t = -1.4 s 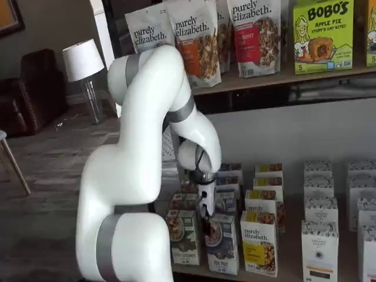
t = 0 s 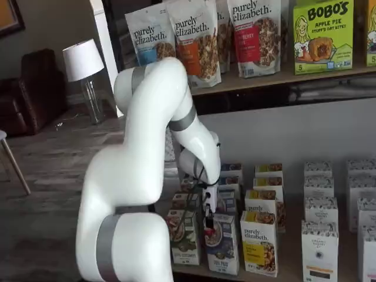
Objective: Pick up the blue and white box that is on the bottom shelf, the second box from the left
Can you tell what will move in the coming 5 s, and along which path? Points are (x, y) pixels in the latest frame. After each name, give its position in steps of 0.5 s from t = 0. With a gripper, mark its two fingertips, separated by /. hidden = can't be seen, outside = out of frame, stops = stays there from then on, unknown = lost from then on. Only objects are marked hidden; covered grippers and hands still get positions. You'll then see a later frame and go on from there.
blue and white box: (222, 244) (222, 244) (222, 244) (222, 244) (222, 245) (222, 245) (222, 245) (220, 246) (215, 251) (208, 257) (203, 261)
gripper: (210, 225)/(214, 205) (215, 226)/(219, 207) (218, 231)/(221, 213) (217, 235)/(220, 218) (217, 234)/(220, 221) (217, 235)/(219, 222) (216, 234)/(218, 224) (215, 234)/(217, 224) (209, 239)/(212, 228) (203, 247)/(206, 236) (192, 245)/(195, 234)

